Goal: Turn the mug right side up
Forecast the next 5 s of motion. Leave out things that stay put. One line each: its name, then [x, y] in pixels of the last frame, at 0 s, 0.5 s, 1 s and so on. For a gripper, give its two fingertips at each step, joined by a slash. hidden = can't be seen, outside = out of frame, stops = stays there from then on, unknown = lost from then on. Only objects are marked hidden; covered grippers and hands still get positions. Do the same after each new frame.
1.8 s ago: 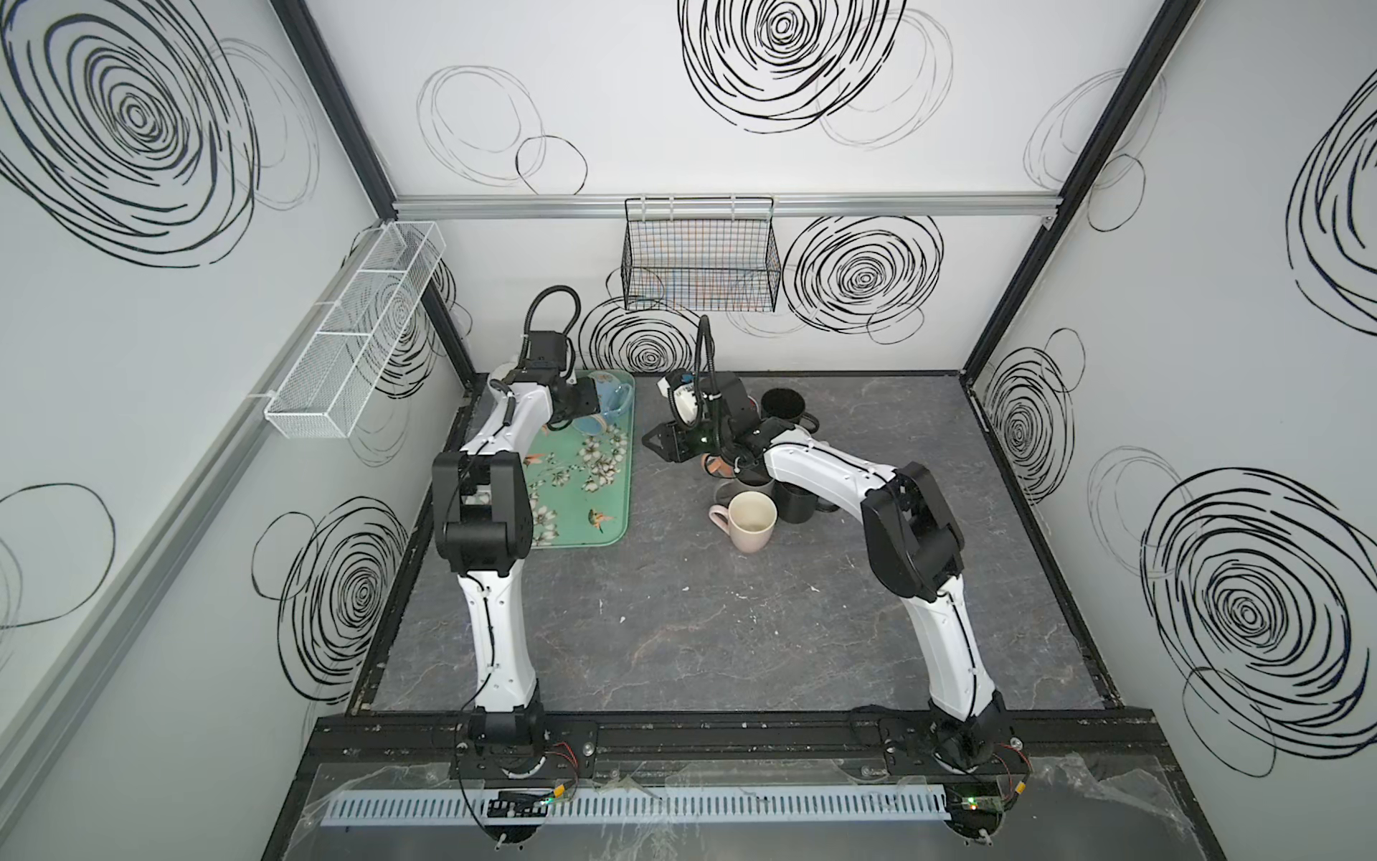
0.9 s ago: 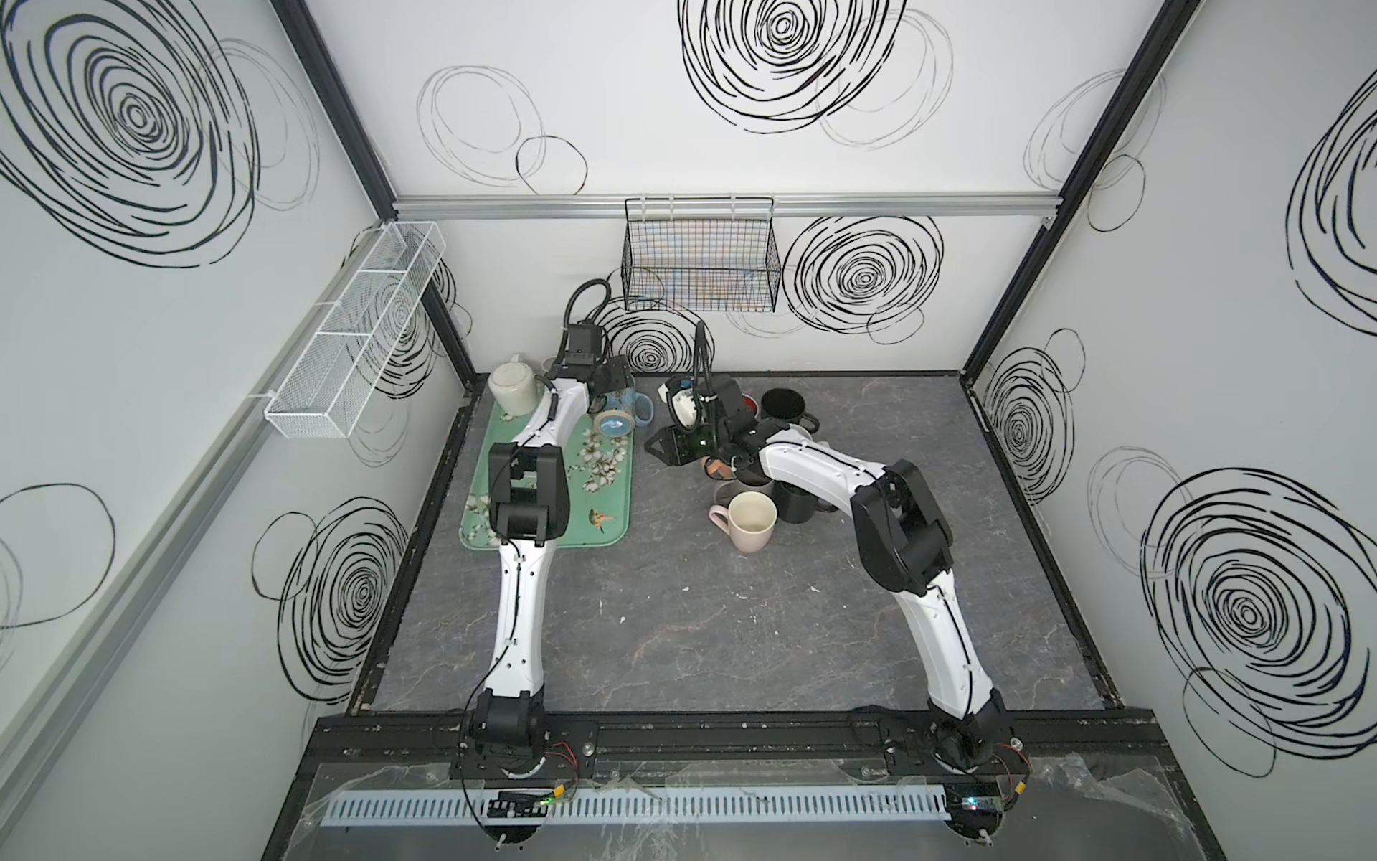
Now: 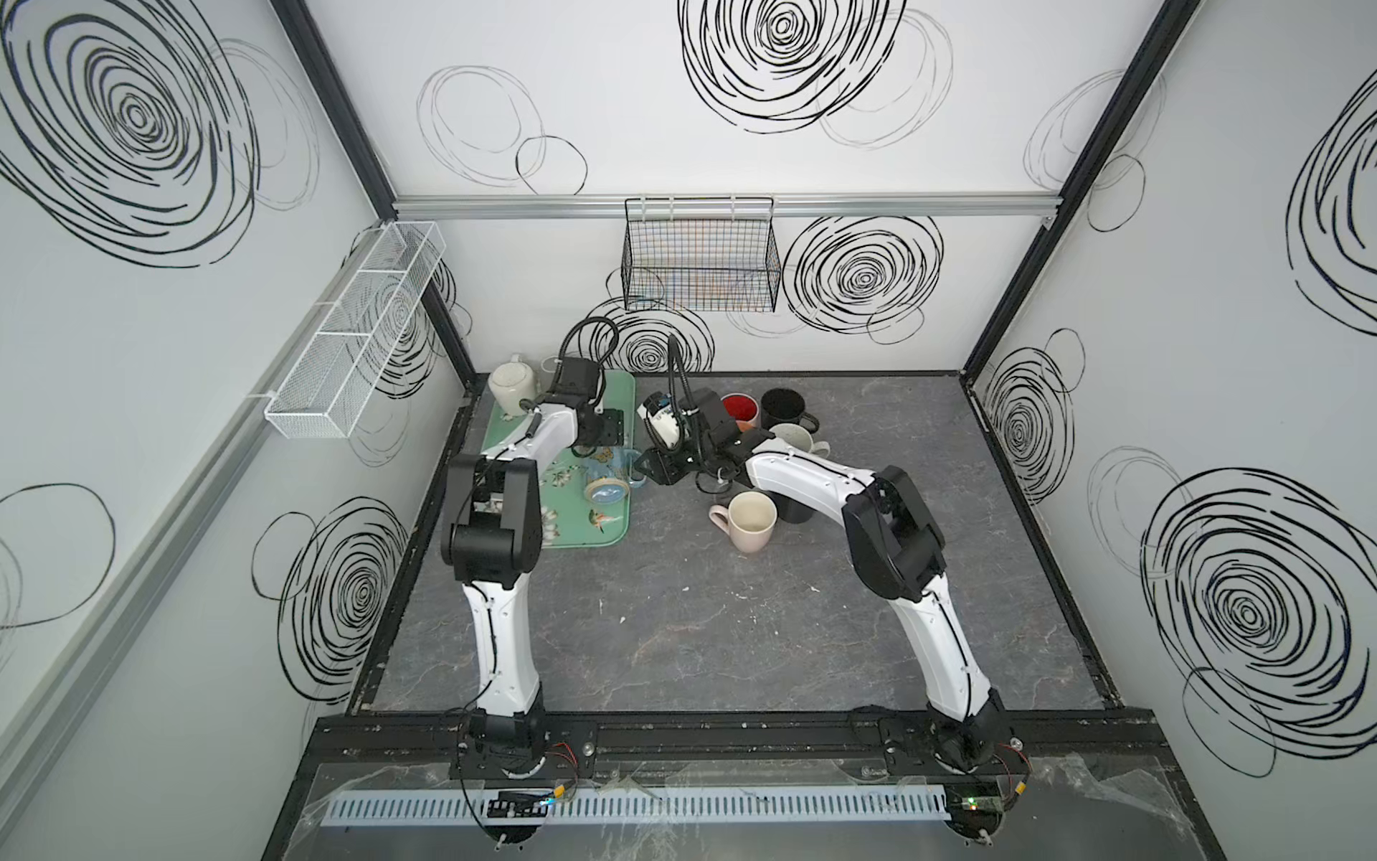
blue butterfly mug: [609, 476] [592, 489] [594, 506] [600, 506] stops
robot's left gripper: [586, 434]/[619, 433] [551, 460]/[588, 456] [553, 492]/[585, 483] [537, 511]/[567, 496] [548, 521]/[571, 508] [567, 515]/[577, 508] [565, 501]/[569, 498] [566, 508]/[569, 507] [557, 479]/[557, 479] [567, 495]/[572, 493] [577, 519]/[585, 516]
robot's right gripper: [637, 465]/[650, 455] [627, 474]/[639, 464] [637, 479]/[652, 472] [617, 496]/[636, 490] [603, 492]/[622, 488] [613, 486]/[629, 483] [633, 502]/[650, 499] [637, 487]/[656, 483] [626, 473]/[647, 468] [598, 484]/[626, 480] [599, 492]/[628, 492]

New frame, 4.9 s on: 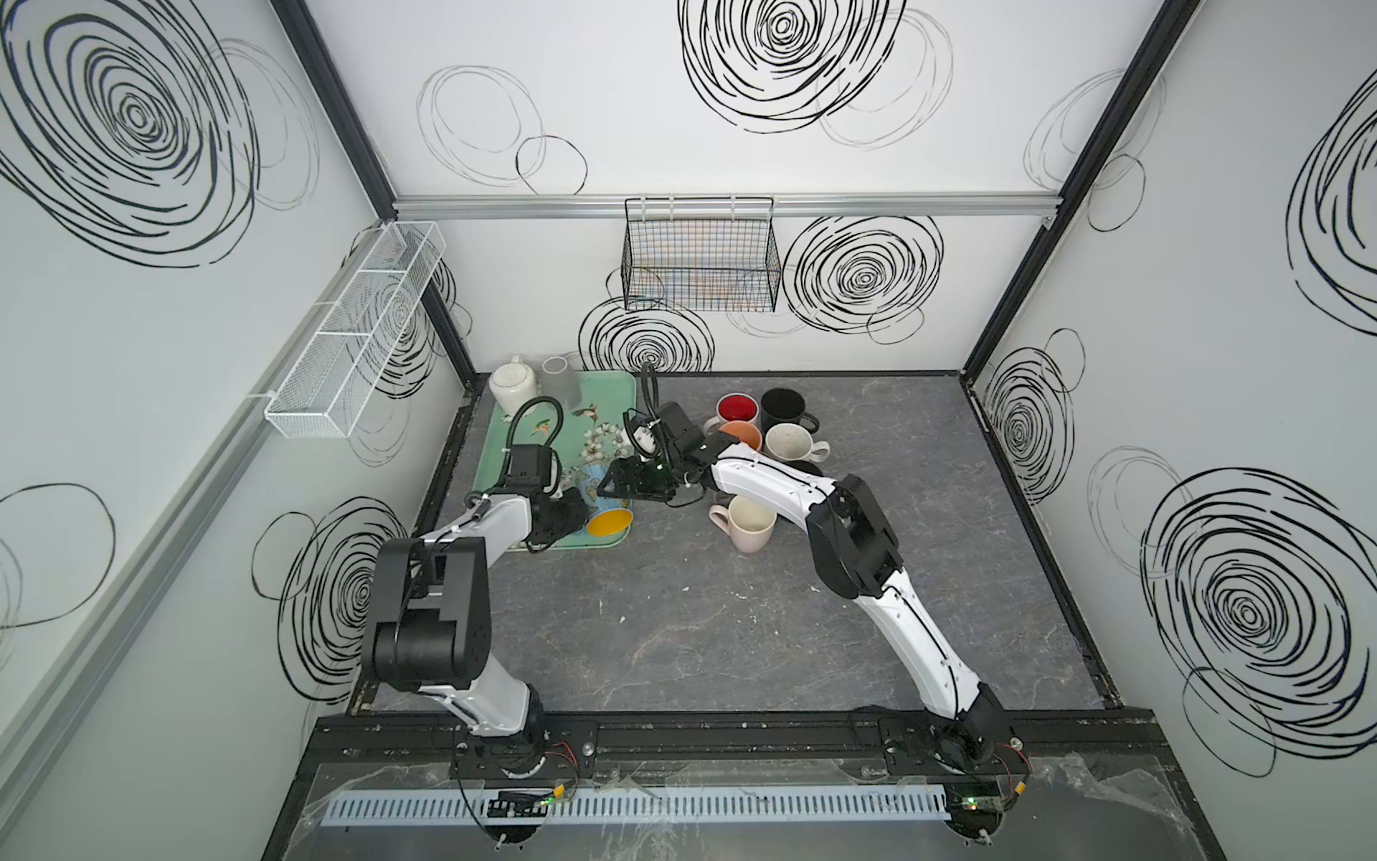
blue butterfly mug: [605, 502] [602, 500] [603, 497] [608, 494] [610, 494] [609, 495] [609, 495] [609, 491] [592, 471] [606, 493] [610, 484]
robot's left gripper: [579, 521]/[584, 518] [550, 522]/[567, 510] [567, 516]/[579, 504] [572, 506]/[577, 497] [571, 490]/[576, 482] [576, 484]/[580, 476] [595, 490]/[600, 483] [592, 481]/[597, 477] [576, 461]/[583, 457] [597, 468]/[606, 467] [594, 477]/[602, 476]
robot's right gripper: [600, 492]/[630, 493] [600, 490]/[624, 488] [606, 485]/[626, 484] [617, 475]/[638, 475] [619, 473]/[640, 472] [619, 473]/[640, 472] [619, 473]/[640, 471] [621, 471]/[642, 468] [640, 452]/[664, 450] [637, 431]/[660, 427] [630, 447]/[649, 444]

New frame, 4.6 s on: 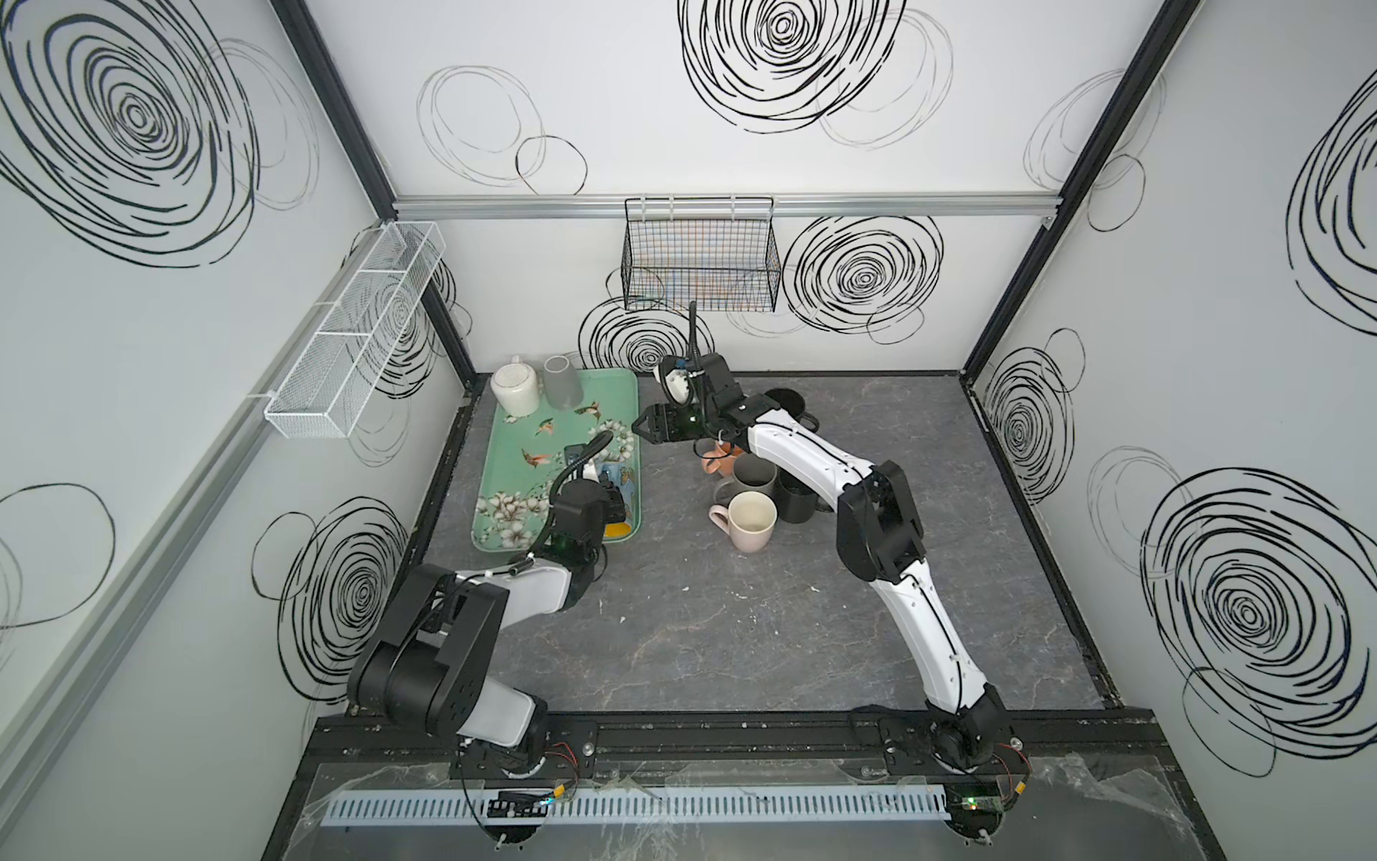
blue butterfly mug: [609, 497] [610, 481] [610, 465] [608, 451] [591, 447] [565, 444] [563, 447] [564, 448] [575, 449] [590, 449] [597, 453]
robot's left gripper: [596, 475]/[605, 474] [596, 472]/[604, 471] [594, 435]/[601, 435] [589, 427]/[596, 427] [562, 432]/[568, 429] [533, 430]/[538, 425] [531, 437]/[535, 431] [537, 438]/[541, 432] [551, 439]/[554, 433] [574, 452]/[577, 444] [577, 464]/[580, 452]
robot's right gripper: [633, 427]/[656, 424] [638, 460]/[658, 458] [654, 437]/[673, 435] [655, 421]/[674, 420] [630, 487]/[654, 481] [597, 461]/[619, 449] [595, 491]/[617, 474] [582, 462]/[598, 447] [592, 464]/[601, 454] [610, 448]/[612, 446] [621, 454]/[622, 452]

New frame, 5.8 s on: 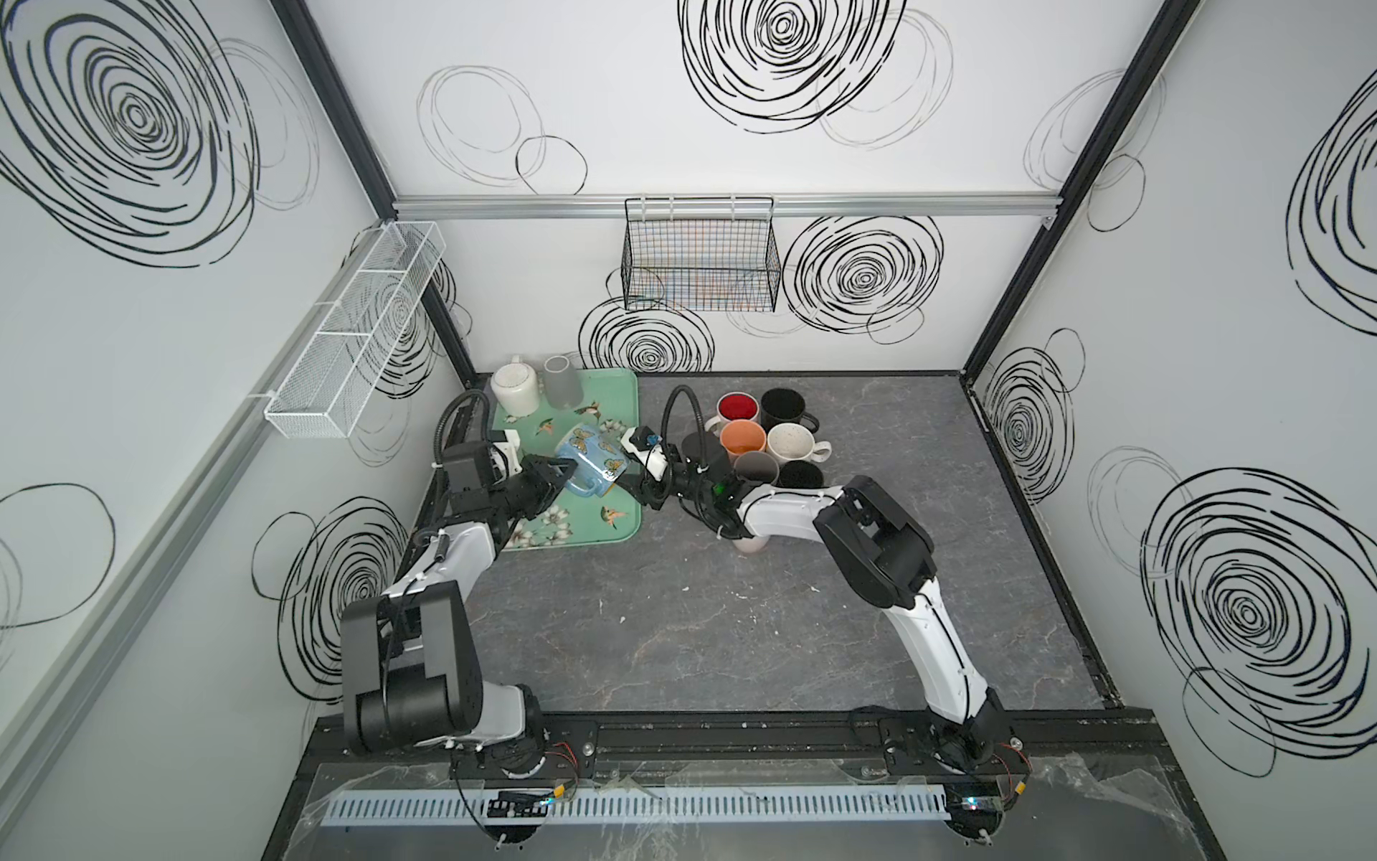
blue butterfly mug: [592, 458] [579, 461] [595, 468] [592, 471] [582, 447] [574, 425] [577, 408] [590, 392] [602, 381] [624, 368] [663, 361]
robot's left gripper: [572, 469]/[575, 464] [566, 465]/[572, 461] [596, 484]/[604, 482] [586, 489]/[594, 486] [574, 473]/[579, 468] [572, 451]/[576, 447] [572, 434]/[576, 430] [586, 419]/[589, 416] [602, 411]/[604, 408] [626, 403]/[632, 402] [629, 409]/[642, 411]
robot's right gripper: [612, 478]/[624, 456] [614, 482]/[627, 462] [626, 478]/[642, 468] [631, 477]/[647, 474] [626, 460]/[637, 465] [607, 434]/[613, 443] [607, 435]/[613, 444] [601, 422]/[603, 429] [616, 411]/[617, 412] [636, 399]/[638, 397] [666, 383]/[669, 380]

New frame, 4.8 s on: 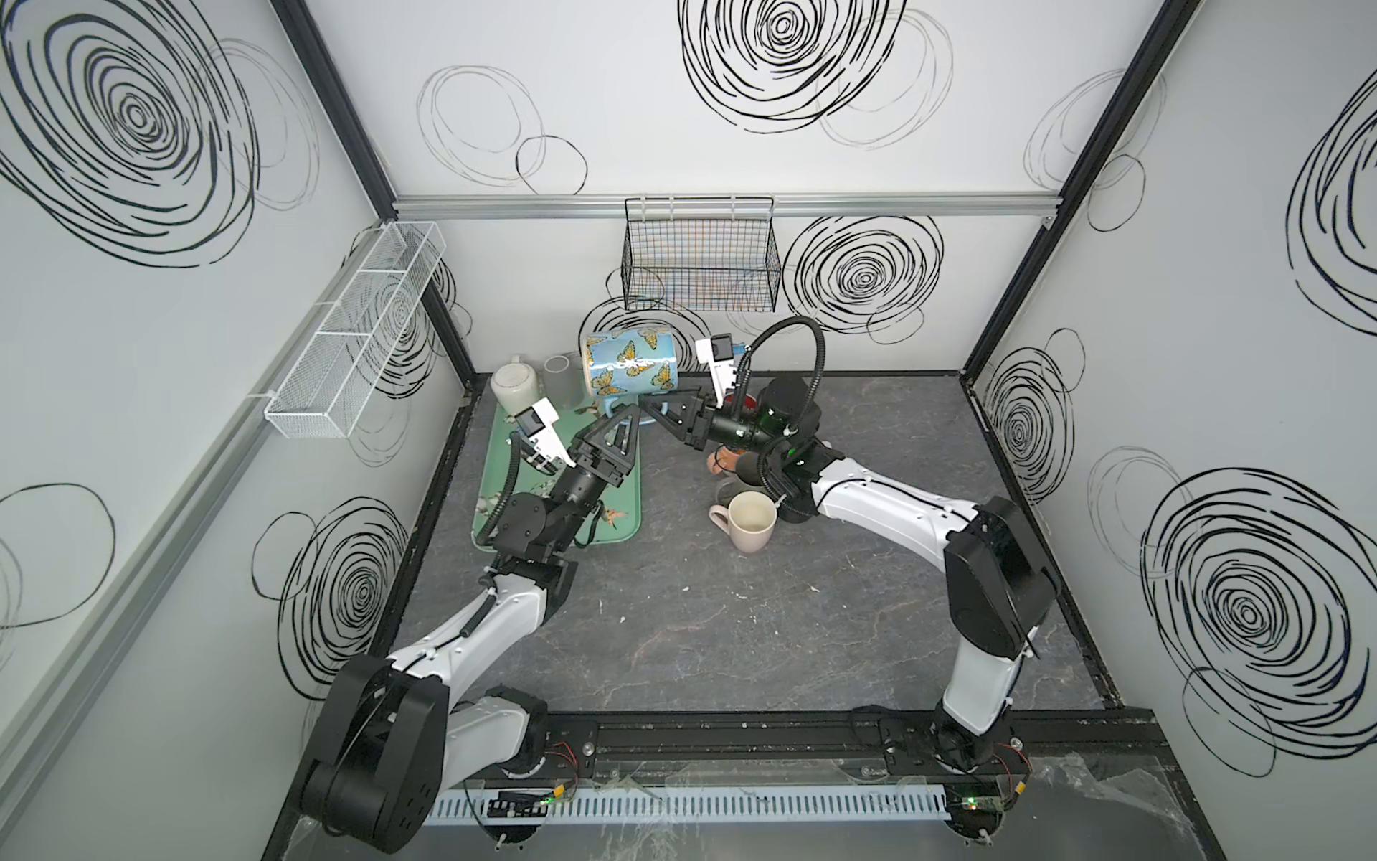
blue butterfly mug: [630, 366] [712, 353] [807, 437] [827, 523] [827, 553] [801, 523] stops
robot's left gripper: [628, 407]/[639, 409] [636, 414]/[650, 418] [640, 422]/[655, 425] [624, 414]/[640, 415] [613, 403]/[630, 403] [599, 408]/[618, 407] [553, 395]/[579, 386] [517, 365]/[551, 350] [538, 354]/[573, 342] [545, 370]/[576, 357] [555, 367]/[580, 358]
robot's right gripper: [645, 397]/[648, 394] [722, 386]/[727, 383] [827, 468]/[835, 462] [861, 559]/[867, 551] [850, 570]/[854, 562] [824, 537]/[828, 530] [820, 534]/[841, 499] [793, 482]/[826, 455] [727, 470]/[751, 456] [697, 463]/[716, 451] [697, 464]/[714, 453]

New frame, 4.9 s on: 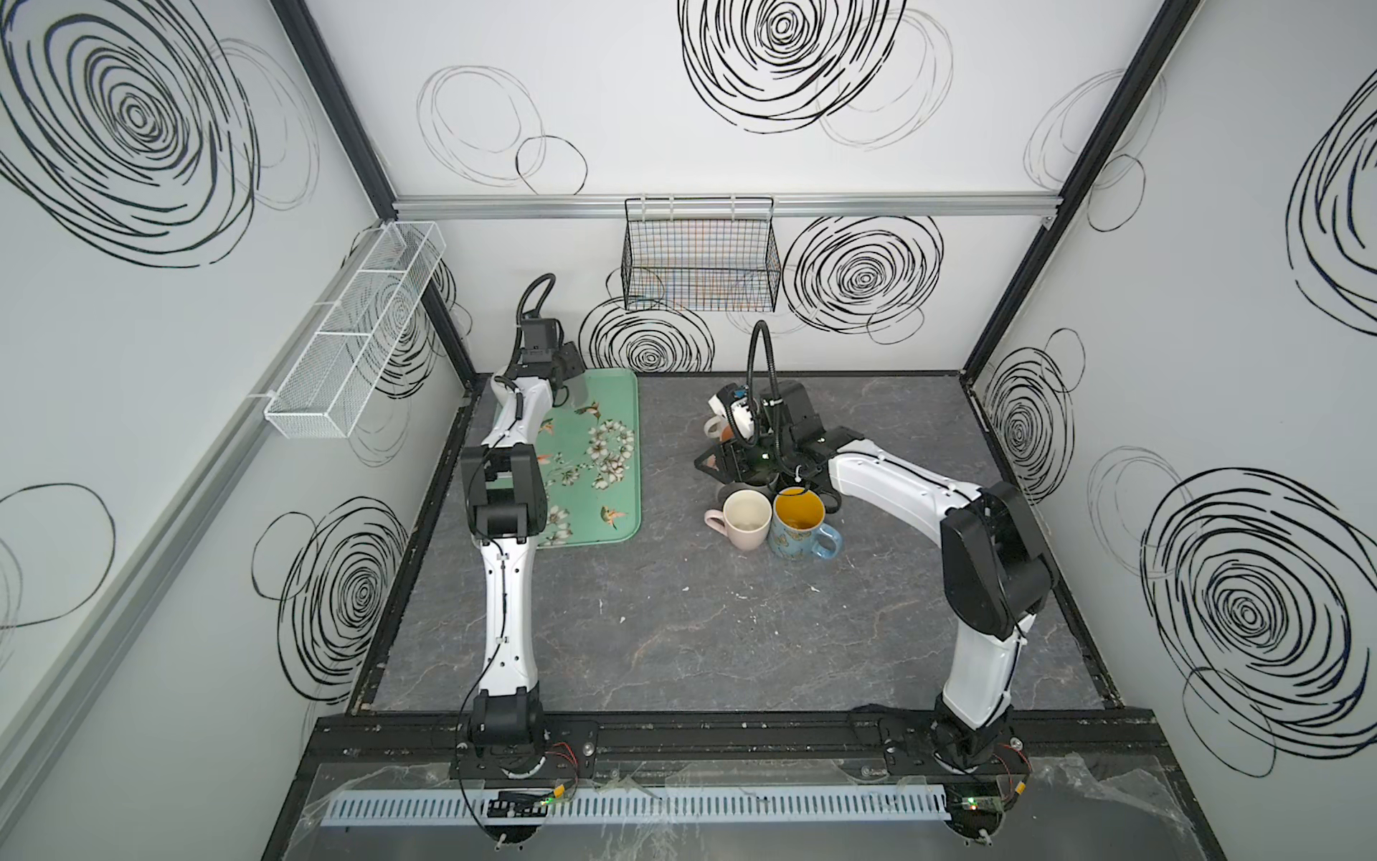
tall gray mug: [568, 381] [590, 426] [604, 463] [602, 463] [602, 463] [597, 466] [592, 470] [589, 471] [587, 473] [578, 481] [568, 489]
robot's left gripper: [553, 366]/[579, 356] [572, 393]/[596, 386] [579, 443]/[615, 440] [554, 441]/[582, 432] [575, 442]/[589, 438] [614, 435]/[629, 433] [603, 434]/[624, 431] [541, 449]/[564, 442] [557, 486]/[581, 477] [563, 490]/[588, 480] [547, 495]/[571, 482]
robot's right gripper: [697, 464]/[714, 453] [700, 468]/[717, 457] [677, 442]/[695, 433] [646, 449]/[661, 441] [629, 466]/[641, 456] [615, 480]/[622, 469] [596, 498]/[600, 486] [626, 437]/[634, 430] [605, 439]/[615, 432] [600, 455]/[604, 452] [590, 487]/[599, 477]

